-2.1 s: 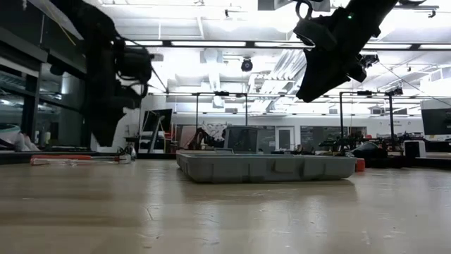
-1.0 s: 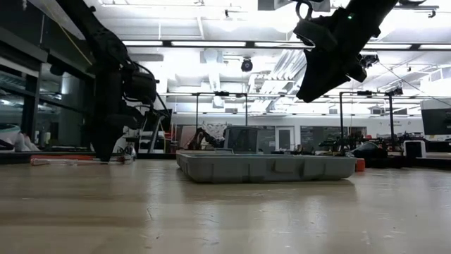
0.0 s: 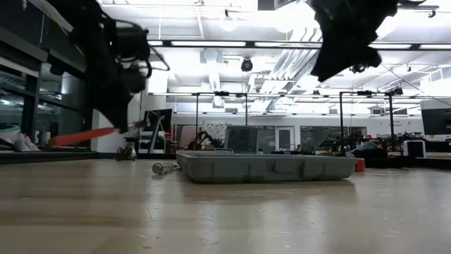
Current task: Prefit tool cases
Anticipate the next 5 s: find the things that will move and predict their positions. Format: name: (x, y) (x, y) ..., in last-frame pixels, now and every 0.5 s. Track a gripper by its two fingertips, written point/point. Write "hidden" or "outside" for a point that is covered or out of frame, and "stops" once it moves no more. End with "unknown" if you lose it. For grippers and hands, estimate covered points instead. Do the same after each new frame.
red-handled hammer: (99, 133) (150, 121) (228, 124) (254, 139) (253, 150) (254, 152) (254, 152) (249, 152) (243, 152) stops
gray plastic tool case: (266, 167) (266, 167) (266, 167) (265, 168) (265, 168) (265, 169) (256, 167) (234, 165) (222, 164) stops
robot's left gripper: (124, 132)/(125, 132) (175, 117)/(176, 116) (266, 105)/(267, 105) (278, 142)/(279, 142) (281, 143)/(283, 142) (279, 152)/(285, 149) (282, 153)/(284, 152) (287, 151)/(287, 150) (296, 146)/(297, 145) (303, 131)/(304, 130) (258, 148)/(258, 148)
robot's right gripper: (315, 76)/(319, 80) (338, 76)/(341, 79) (339, 60)/(341, 64) (356, 41)/(358, 46) (358, 46)/(360, 51) (359, 47)/(361, 52) (359, 47)/(361, 52) (358, 47)/(360, 52) (361, 51)/(363, 55) stops

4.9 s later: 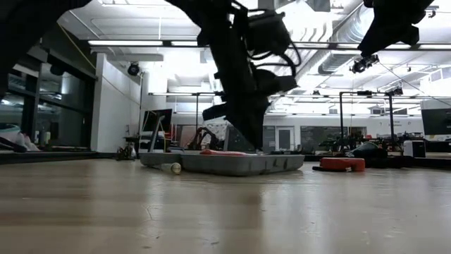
red-handled hammer: (242, 153) (240, 156) (242, 154) (238, 156) (234, 158) (238, 160) (248, 162) hidden hidden hidden hidden
gray plastic tool case: (222, 164) (222, 164) (222, 164) (219, 164) (217, 164) (228, 166) (249, 169) (248, 169) (248, 169) (248, 169) (262, 169)
robot's left gripper: (260, 146)/(260, 146) (253, 154)/(253, 154) (249, 149)/(249, 149) (247, 163)/(247, 163) (245, 148)/(245, 148) (274, 158)/(274, 158) (288, 164)/(288, 164) (242, 110)/(243, 109) (171, 123)/(187, 119) (152, 152)/(175, 143) (149, 180)/(175, 172)
robot's right gripper: (362, 51)/(364, 55) (362, 51)/(364, 55) (362, 51)/(364, 55) (362, 52)/(365, 56) (363, 53)/(366, 57) (363, 53)/(366, 57) (365, 54)/(367, 58) (365, 54)/(367, 58) (370, 59)/(372, 62) stops

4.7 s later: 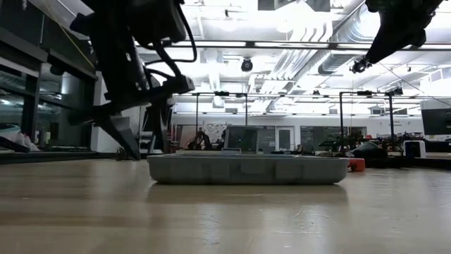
clear-handled screwdriver: hidden (148, 168) (143, 168) (166, 137) (198, 126) (227, 139) (236, 150) hidden hidden hidden hidden
gray plastic tool case: (248, 169) (272, 170) (281, 170) (281, 170) (282, 170) (282, 170) (283, 170) (283, 170) (282, 170) (283, 170) (309, 172)
robot's left gripper: (140, 159)/(164, 152) (137, 186)/(162, 181) (123, 188)/(126, 188) (156, 148)/(159, 147) (236, 111)/(238, 109) (226, 152)/(227, 151) (227, 152)/(229, 150) (234, 129)/(238, 127) (236, 21)/(242, 14) (227, 8)/(233, 1) (225, 14)/(230, 8)
robot's right gripper: (370, 59)/(372, 62) (370, 59)/(372, 62) (371, 60)/(373, 62) (371, 60)/(373, 63) (370, 60)/(372, 62) (370, 60)/(372, 63) (370, 60)/(372, 62) (360, 50)/(362, 55) (298, 91)/(298, 91) (278, 172)/(278, 172) (278, 135)/(278, 135)

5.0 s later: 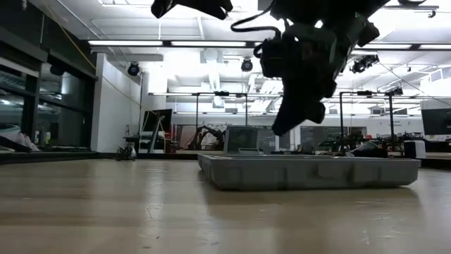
gray plastic tool case: (309, 172) (302, 172) (314, 172) (308, 172) (313, 173) (318, 173) (320, 174) stops
robot's left gripper: (225, 14)/(230, 8) (224, 15)/(230, 9) (220, 20)/(225, 15) (213, 41)/(218, 36) (233, 105)/(238, 100) (246, 181)/(253, 176) (250, 89)/(256, 82) (229, 27)/(232, 21) (241, 83)/(244, 78) (249, 146)/(249, 146) (253, 87)/(254, 87)
robot's right gripper: (278, 135)/(278, 135) (283, 172)/(283, 172) (281, 149)/(281, 149) (283, 177)/(283, 177) (292, 180)/(292, 180) (296, 181)/(296, 181) (289, 112)/(289, 112) (309, 70)/(309, 70) (316, 95)/(316, 95) (316, 161)/(316, 161) (310, 107)/(310, 107)

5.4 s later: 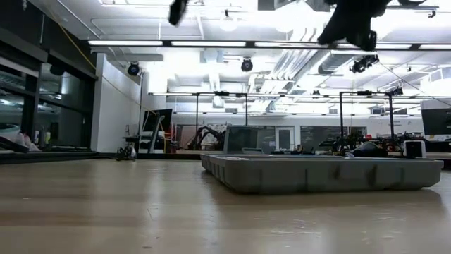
robot's left gripper: outside outside (217, 50)/(217, 50) (216, 70)/(216, 70) (212, 74)/(212, 74) (209, 76)/(209, 76) (209, 76)/(209, 76) (207, 79)/(207, 79) stops
robot's right gripper: (321, 44)/(321, 44) (338, 27)/(338, 27) (299, 78)/(299, 78) (280, 134)/(280, 134) (279, 150)/(279, 150) (283, 161)/(283, 161) (286, 167)/(286, 167) (275, 153)/(275, 153) (281, 152)/(281, 152) (276, 163)/(276, 163) (268, 166)/(268, 166)

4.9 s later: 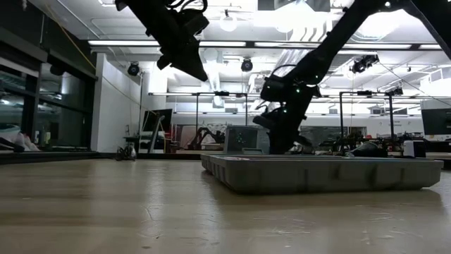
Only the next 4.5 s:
gray plastic tool case: (322, 174) (322, 174) (322, 174) (315, 182) (307, 190) (304, 193) stops
robot's left gripper: (206, 79)/(206, 79) (205, 81)/(205, 81) (205, 77)/(205, 77) (209, 109)/(209, 109) (212, 120)/(212, 120) (242, 100)/(242, 100) (233, 116)/(239, 109) (235, 146)/(246, 139) (242, 152)/(252, 146) (245, 164)/(257, 159)
robot's right gripper: (271, 166)/(271, 166) (255, 168)/(255, 168) (251, 157)/(251, 157) (283, 160)/(283, 160) (298, 167)/(298, 167) (301, 112)/(301, 112) (309, 88)/(309, 88) (307, 94)/(307, 94) stops

